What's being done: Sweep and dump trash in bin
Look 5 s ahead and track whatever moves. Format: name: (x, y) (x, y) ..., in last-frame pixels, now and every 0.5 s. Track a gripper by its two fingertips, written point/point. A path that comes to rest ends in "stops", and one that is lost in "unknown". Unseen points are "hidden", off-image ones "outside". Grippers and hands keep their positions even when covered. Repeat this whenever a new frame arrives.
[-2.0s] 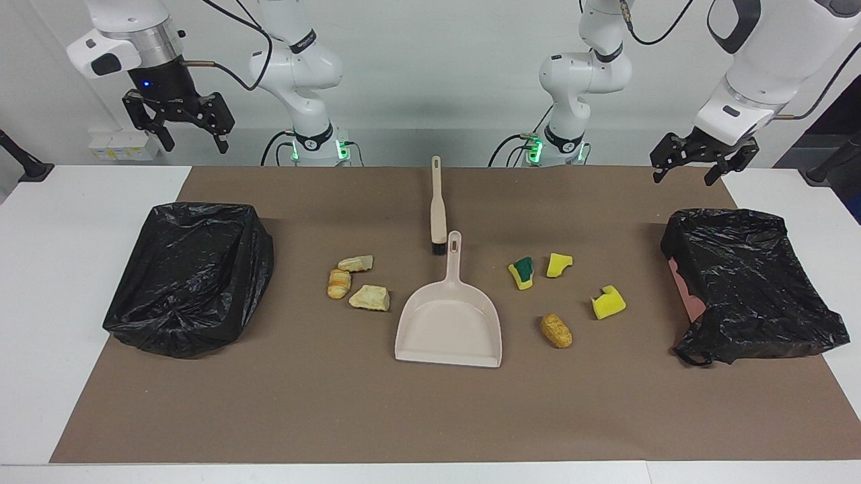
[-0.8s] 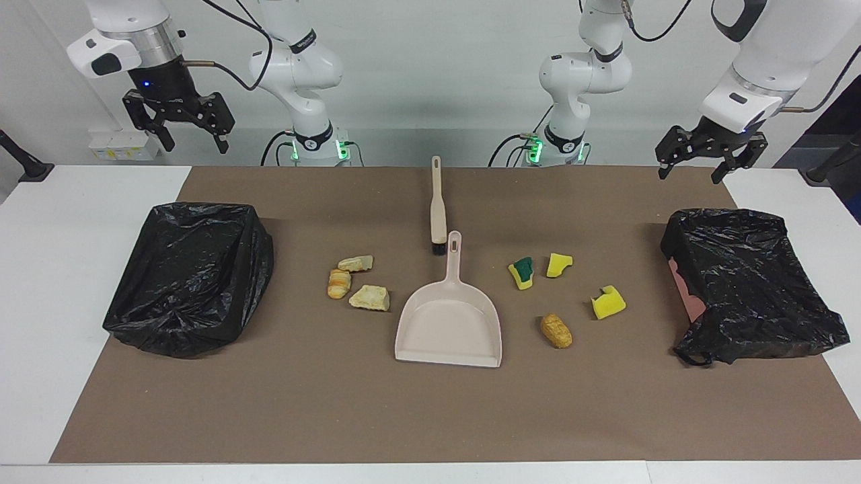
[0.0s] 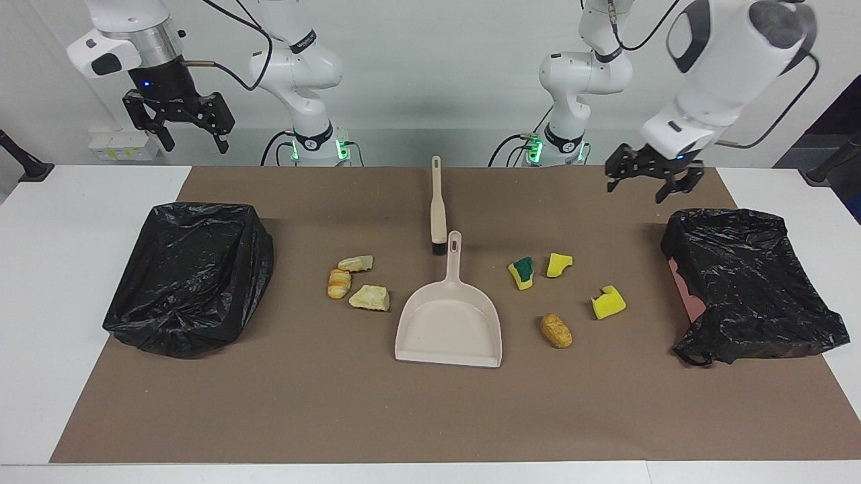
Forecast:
beige hand brush: (439, 212) (439, 212) (439, 212) (439, 212) (439, 212) (440, 212) (441, 212) (479, 212) (531, 227) (525, 240) (501, 236)
beige dustpan: (449, 315) (449, 315) (449, 315) (449, 315) (449, 315) (449, 315) (449, 315) (456, 318) (465, 324) stops
robot's left gripper: (617, 187)/(663, 196) (531, 197)/(573, 205) (468, 194)/(505, 202) (432, 187)/(465, 195) (427, 185)/(459, 191) (429, 193)/(455, 197) (440, 195)/(449, 197) (475, 191)/(484, 191) (525, 205)/(535, 204) (522, 217)/(532, 217) (488, 209)/(497, 211)
robot's right gripper: (173, 148)/(223, 151) (173, 148)/(223, 151) (173, 148)/(223, 151) (173, 148)/(223, 151) (173, 148)/(223, 151) (173, 148)/(223, 151) (173, 148)/(223, 151) (173, 148)/(223, 150) (200, 143)/(250, 143) (224, 155)/(271, 155) (260, 172)/(306, 172)

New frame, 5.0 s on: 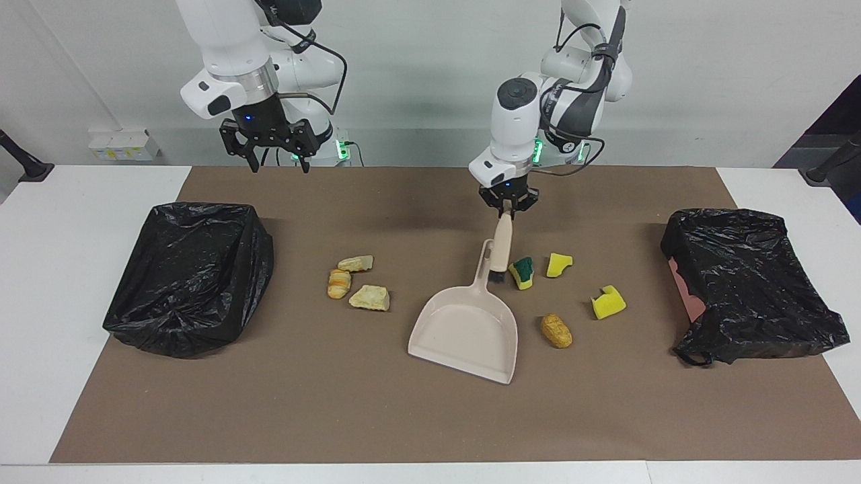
beige hand brush: (503, 237) (465, 220) (529, 243) (569, 256) (632, 276) (643, 291) (621, 300) (598, 310) (579, 308) (563, 284) (534, 261)
beige dustpan: (465, 324) (472, 307) (472, 307) (472, 307) (472, 307) (472, 304) (469, 290) (466, 277) (461, 260) (457, 247) (459, 247)
green and yellow sponge piece: (521, 273) (521, 273) (521, 273) (521, 273) (521, 273) (521, 273) (521, 273) (521, 273) (521, 272) (517, 260) (511, 240)
larger yellow sponge piece: (608, 302) (608, 302) (608, 302) (608, 302) (608, 302) (605, 302) (590, 302) (575, 301) (561, 294) (545, 269) (539, 251)
brown potato-shaped lump: (556, 331) (556, 331) (556, 331) (556, 331) (556, 331) (555, 330) (552, 328) (548, 326) (539, 313) (515, 283) (501, 256)
robot's left gripper: (490, 210)/(500, 212) (467, 197)/(476, 200) (527, 220)/(538, 222) (598, 239)/(609, 240) (650, 261)/(661, 262) (635, 267)/(645, 269) (617, 276)/(627, 279) (600, 297)/(610, 301) (600, 290)/(608, 297) (584, 269)/(590, 277) (556, 250)/(560, 258)
robot's right gripper: (260, 172)/(306, 172) (264, 173)/(310, 173) (298, 197)/(343, 188) (380, 240)/(417, 224) (414, 254)/(445, 237) (419, 256)/(440, 244) (426, 256)/(435, 249) (402, 244)/(409, 235) (384, 226)/(388, 216) (396, 232)/(398, 222) (397, 233)/(400, 223)

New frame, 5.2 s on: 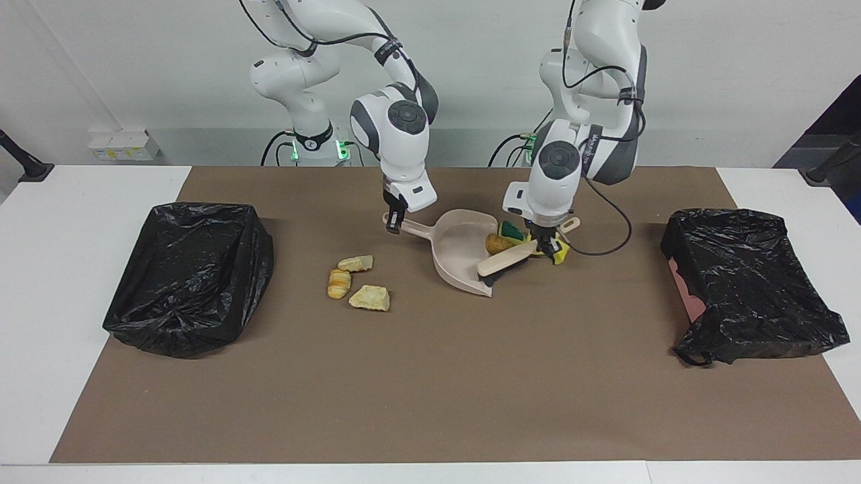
beige hand brush: (521, 253) (537, 251) (597, 250) (590, 231) (535, 230) (493, 228) (508, 240) (529, 246) (506, 234) (483, 221) (462, 206)
beige dustpan: (459, 247) (458, 247) (457, 246) (456, 241) (456, 241) (456, 241) (456, 241) (442, 244) (386, 247) (307, 247) (173, 239)
green and yellow sponge piece: (511, 233) (513, 233) (514, 234) (513, 233) (500, 228) (468, 220) (468, 223) (458, 225) (410, 228) (340, 228) (212, 223)
small yellow sponge piece: (558, 251) (569, 250) (569, 250) (564, 250) (527, 251) (478, 248) (477, 255) (462, 259) (402, 266) (320, 268) (183, 258)
larger yellow sponge piece: (542, 246) (550, 243) (550, 243) (546, 243) (513, 242) (467, 237) (466, 241) (453, 244) (398, 247) (321, 246) (190, 238)
brown potato-shaped lump: (499, 245) (498, 242) (498, 242) (496, 239) (487, 236) (448, 226) (446, 226) (434, 227) (383, 226) (310, 222) (183, 215)
robot's left gripper: (537, 242)/(542, 250) (548, 240)/(556, 246) (602, 225)/(612, 228) (580, 209)/(589, 207) (522, 212)/(531, 210) (476, 208)/(484, 208) (504, 225)/(512, 224) (522, 231)/(531, 230) (492, 217)/(500, 216) (457, 193)/(466, 193) (451, 189)/(459, 189)
robot's right gripper: (397, 233)/(400, 223) (397, 233)/(400, 223) (397, 233)/(399, 224) (395, 238)/(395, 228) (395, 238)/(395, 228) (395, 238)/(395, 228) (394, 238)/(395, 228) (371, 238)/(374, 227) (298, 218)/(305, 207) (183, 208)/(194, 199) (85, 192)/(98, 183)

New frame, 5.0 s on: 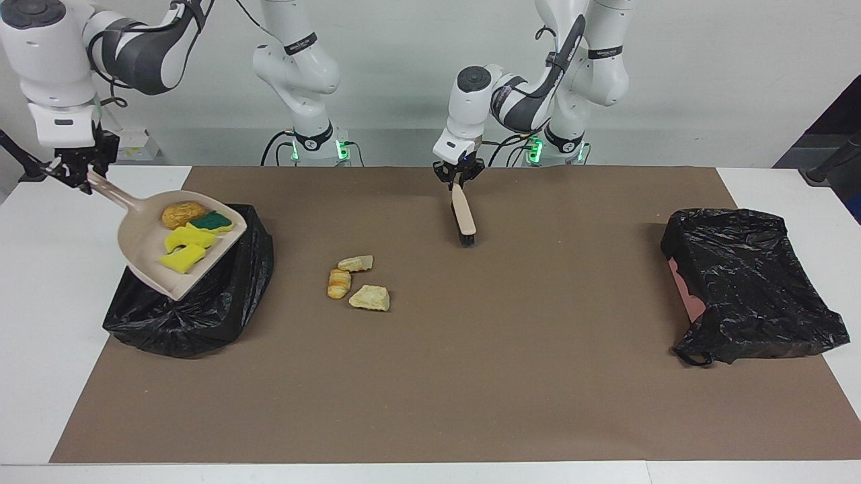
beige hand brush: (461, 206) (468, 216) (475, 224) (475, 223) (475, 223) (475, 223) (475, 223) (475, 223) hidden hidden (475, 223)
beige dustpan: (174, 239) (160, 237) (148, 231) (145, 218) (196, 178) (295, 235) (325, 256) (472, 343) (484, 352) stops
small yellow sponge piece: (183, 258) (191, 258) (202, 265) (201, 267) (192, 272) stops
larger yellow sponge piece: (190, 238) (194, 238) (208, 243) (206, 246) stops
robot's left gripper: (451, 189)/(459, 188) (456, 200)/(464, 199) (470, 220)/(493, 217) (505, 241)/(538, 238) (585, 268)/(623, 266) (646, 263)/(688, 262) (666, 220)/(714, 221) (663, 194)/(711, 197) (661, 190)/(710, 193) (659, 190)/(707, 194) (615, 218)/(662, 227)
robot's right gripper: (88, 192)/(101, 183) (62, 200)/(71, 189) (51, 203)/(54, 190) (28, 151)/(34, 138) (114, 140)/(121, 130) (223, 181)/(235, 174) (357, 236)/(371, 232) (452, 272)/(465, 270) (465, 287)/(478, 286) (455, 262)/(492, 257) (449, 205)/(483, 198)

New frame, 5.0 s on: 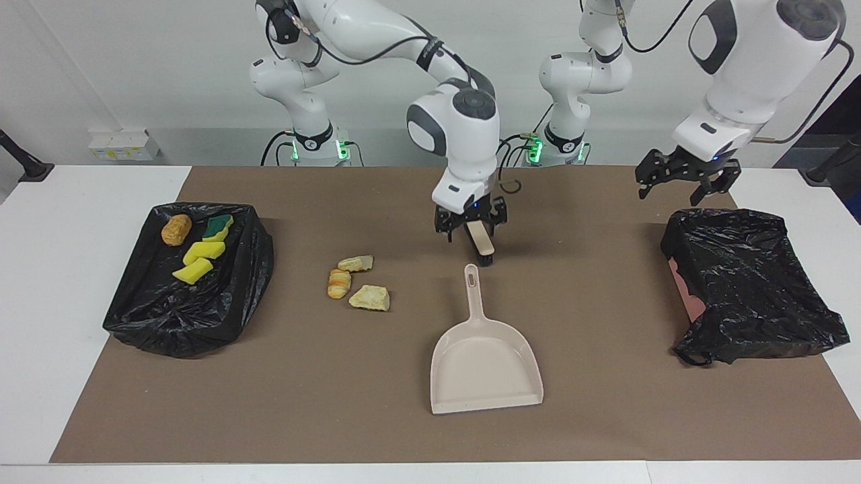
beige hand brush: (475, 223) (475, 223) (474, 223) (443, 222) (413, 220) (372, 229) (321, 250) (337, 260) (379, 263) (426, 245) (416, 228)
beige dustpan: (484, 356) (484, 356) (485, 356) (490, 362) (495, 367) (499, 348) (500, 304) (488, 277) (471, 267) (463, 267) (455, 269)
narrow pale bread piece: (355, 263) (355, 263) (355, 263) (355, 263) (355, 263) (355, 263) (355, 263) (360, 262) (391, 253) (412, 255) (408, 255)
golden striped bread piece: (339, 284) (339, 284) (339, 284) (339, 284) (339, 284) (339, 284) (339, 284) (346, 282) (388, 282) (437, 273) (437, 275)
wide pale bread piece: (370, 298) (370, 298) (370, 298) (370, 298) (370, 298) (370, 298) (370, 298) (370, 298) (410, 295) (442, 289) (443, 292)
robot's left gripper: (618, 216)/(666, 224) (542, 254)/(585, 262) (482, 277)/(521, 282) (452, 292)/(485, 294) (472, 301)/(485, 302) (513, 289)/(527, 292) (531, 250)/(544, 256) (533, 235)/(542, 244) (524, 237)/(530, 247) (513, 240)/(518, 250) (505, 246)/(509, 256)
robot's right gripper: (449, 208)/(484, 201) (447, 196)/(477, 186) (456, 196)/(470, 190) (457, 195)/(465, 193) (418, 187)/(428, 185) (349, 191)/(360, 191) (306, 210)/(317, 210) (333, 225)/(343, 225) (369, 234)/(379, 233) (421, 217)/(430, 215) (406, 192)/(416, 191)

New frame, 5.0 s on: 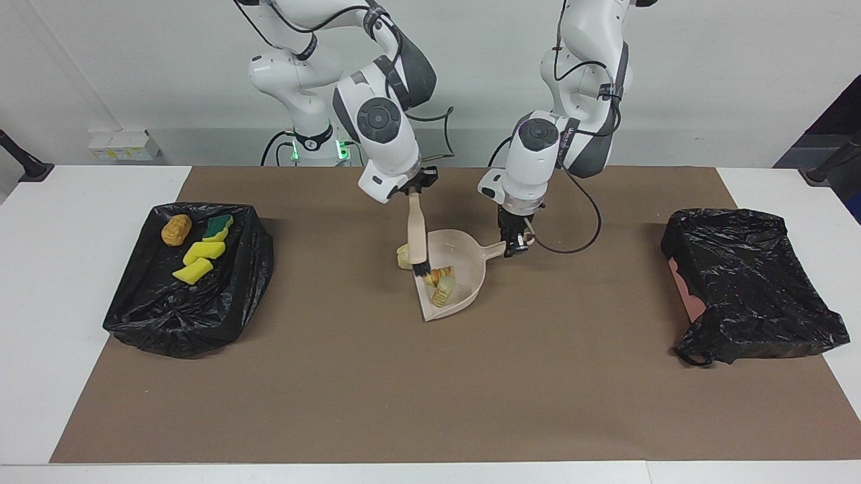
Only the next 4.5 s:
beige hand brush: (417, 227) (393, 242) (428, 236) (423, 221) (419, 205) (444, 196) (442, 200) stops
beige dustpan: (455, 269) (452, 266) (453, 267) (478, 277) (495, 280) (573, 281) (635, 277) (717, 259) (766, 252) (791, 247)
narrow pale bread piece: (408, 255) (411, 254) (459, 252) (477, 261) (496, 263) (569, 261) (628, 259) (710, 243) (752, 236) (745, 235)
golden striped bread piece: (437, 276) (437, 272) (441, 272) (459, 284) (479, 288) (556, 289) (619, 287) (700, 268) (744, 262) (760, 259)
wide pale bread piece: (443, 292) (441, 289) (444, 288) (473, 305) (496, 310) (587, 315) (655, 309) (735, 287) (770, 283) (784, 281)
robot's left gripper: (505, 246)/(509, 256) (506, 247)/(509, 257) (507, 247)/(510, 257) (531, 257)/(535, 268) (574, 255)/(580, 267) (634, 249)/(643, 261) (703, 247)/(714, 259) (784, 227)/(796, 238) (851, 216)/outside outside
robot's right gripper: (409, 192)/(419, 191) (379, 209)/(388, 208) (420, 205)/(429, 203) (414, 185)/(425, 183) (427, 160)/(437, 159) (439, 164)/(448, 164) (438, 171)/(446, 171) (431, 177)/(450, 177) (416, 205)/(451, 206) (353, 233)/(392, 238)

